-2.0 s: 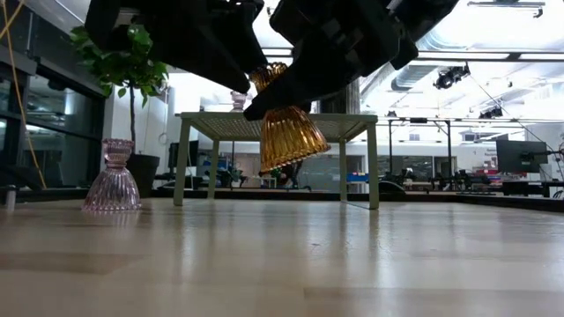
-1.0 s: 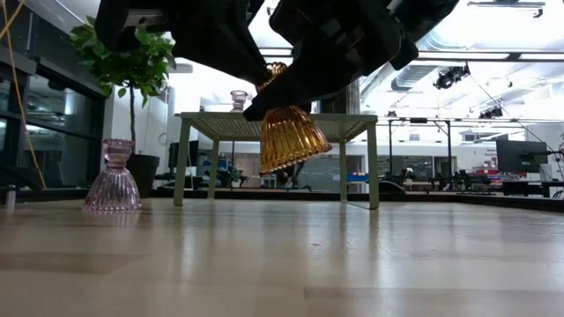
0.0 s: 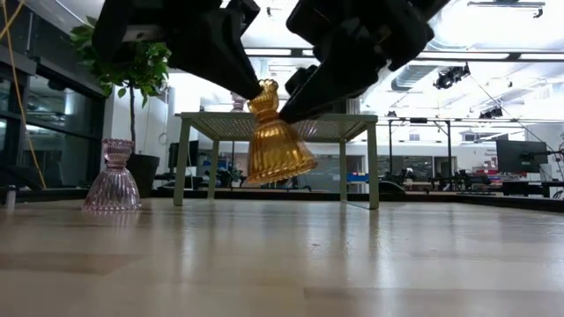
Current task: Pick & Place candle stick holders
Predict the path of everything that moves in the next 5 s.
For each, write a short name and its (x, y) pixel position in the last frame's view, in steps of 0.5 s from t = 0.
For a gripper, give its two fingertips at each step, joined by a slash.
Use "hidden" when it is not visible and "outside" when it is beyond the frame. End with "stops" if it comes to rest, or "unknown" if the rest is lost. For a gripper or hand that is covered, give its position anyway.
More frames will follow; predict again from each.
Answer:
amber glass candlestick holder: (277, 137) (264, 118) (267, 72) (258, 71) (238, 80) (226, 97) (239, 98) (264, 97) (267, 99) (266, 102) (260, 104)
robot's left gripper: (258, 92)/(257, 93) (252, 78)/(251, 79) (260, 39)/(260, 39) (258, 37)/(258, 37) (232, 57)/(233, 57) (227, 79)/(227, 79) (241, 78)/(241, 79) (265, 75)/(265, 75) (270, 81)/(270, 81) (267, 84)/(267, 84) (264, 85)/(264, 86)
robot's right gripper: (292, 108)/(278, 120) (340, 118)/(328, 125) (371, 107)/(359, 118) (383, 110)/(368, 120) (381, 111)/(366, 121) stops

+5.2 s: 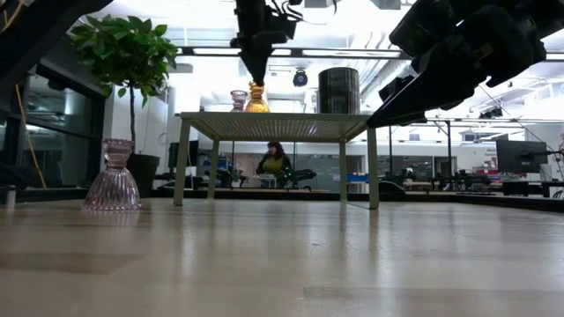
amber glass candlestick holder: (256, 104) (251, 105) (255, 102) (257, 95) (248, 74) (229, 70) (222, 90) (219, 98) (220, 101) (224, 102) (227, 102)
robot's left gripper: (260, 86)/(261, 86) (254, 87)/(255, 87) (255, 87)/(256, 87) (262, 80)/(262, 80) (250, 43)/(251, 43) (224, 45)/(225, 45) (226, 65)/(226, 65) (221, 78)/(221, 78) (224, 79)/(224, 79) (225, 85)/(225, 85) (230, 84)/(230, 84)
robot's right gripper: (382, 115)/(368, 124) (382, 115)/(368, 124) (387, 122)/(372, 130) stops

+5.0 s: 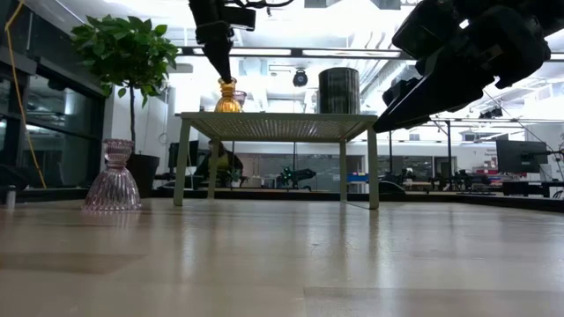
robot's left gripper: (230, 84)/(230, 84) (231, 84)/(231, 84) (236, 82)/(236, 82) (238, 66)/(239, 67) (201, 28)/(201, 20) (78, 42)/(80, 31) outside outside outside outside outside
robot's right gripper: (389, 120)/(374, 129) (389, 119)/(374, 129) (393, 122)/(377, 132) (393, 122)/(377, 131) (399, 132)/(383, 140) (402, 133)/(385, 141) (404, 132)/(386, 141) stops

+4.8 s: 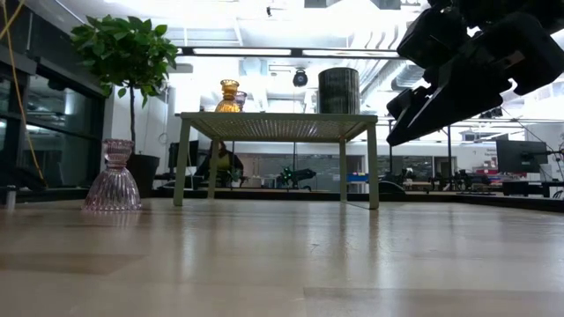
metal can with label: hidden hidden (34, 164) (136, 165) (255, 166) (274, 173) (275, 173) (276, 174) (281, 175) (294, 175) (307, 165)
robot's left gripper: outside outside outside (176, 137)/(176, 137) (243, 137)/(243, 137) (269, 130)/(269, 130) (275, 126)/(275, 126) (276, 125)/(276, 125) (276, 123)/(276, 122) (287, 92)/(287, 92) (263, 78)/(263, 78)
robot's right gripper: (408, 133)/(389, 142) (414, 131)/(392, 141) (425, 71)/(391, 83) (432, 43)/(390, 47) (363, 82)/(329, 75) (318, 123)/(292, 113) (317, 146)/(295, 136) (315, 162)/(298, 152) (318, 164)/(309, 160) (324, 169)/(324, 169) (344, 138)/(344, 138)

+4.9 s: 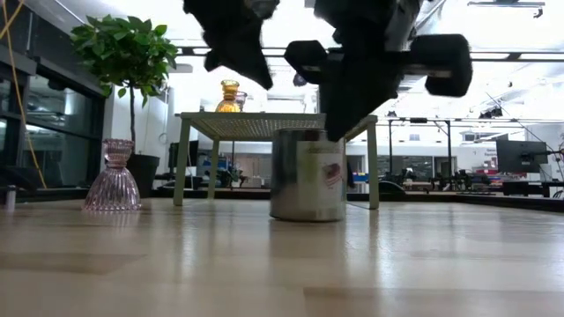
metal can with label: (308, 175) (300, 125) (286, 54) (285, 51) (289, 68) (293, 86) (296, 100) (298, 101) stops
robot's left gripper: (274, 85)/(274, 85) (207, 39)/(207, 39) (172, 43)/(172, 43) (161, 61)/(161, 61) stops
robot's right gripper: (339, 146)/(339, 146) (329, 97)/(329, 97) (307, 17)/(307, 17) (292, 19)/(292, 19) (296, 42)/(296, 42) (289, 75)/(289, 75) (297, 79)/(297, 79) (301, 81)/(301, 81) stops

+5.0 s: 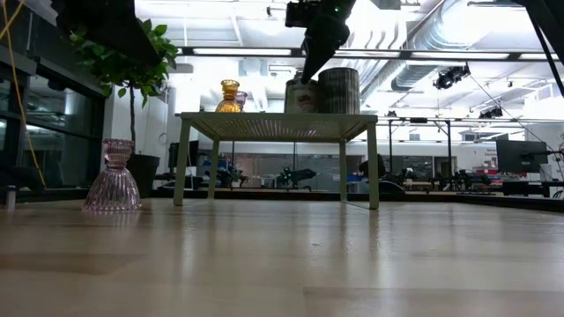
robot's left gripper: (160, 63)/(160, 63) (158, 65)/(158, 65) (158, 65)/(158, 65) (158, 65)/(158, 65) (157, 66)/(157, 66) (150, 73)/(150, 73) (126, 118)/(132, 120) (130, 138)/(138, 139) (132, 139)/(142, 139) (124, 150)/(134, 152) (121, 154)/(129, 156)
robot's right gripper: (303, 82)/(303, 82) (303, 81)/(302, 81) (302, 67)/(301, 68) (328, 33)/(326, 36) (369, 30)/(366, 35) (390, 70)/(384, 73) (413, 128)/(405, 129) (423, 140)/(413, 141) stops

